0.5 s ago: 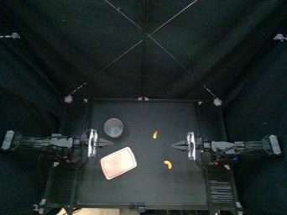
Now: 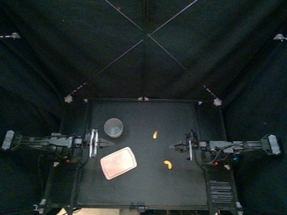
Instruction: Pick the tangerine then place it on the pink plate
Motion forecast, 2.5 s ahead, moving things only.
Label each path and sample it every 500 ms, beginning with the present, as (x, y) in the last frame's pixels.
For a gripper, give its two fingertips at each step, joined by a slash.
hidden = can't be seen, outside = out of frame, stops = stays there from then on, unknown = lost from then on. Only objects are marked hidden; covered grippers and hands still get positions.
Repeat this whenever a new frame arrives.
right gripper: (169, 147)/(169, 146) (168, 154)/(168, 144) (174, 163)/(173, 152) (170, 165)/(173, 155) (167, 167)/(172, 157) (165, 168)/(172, 159)

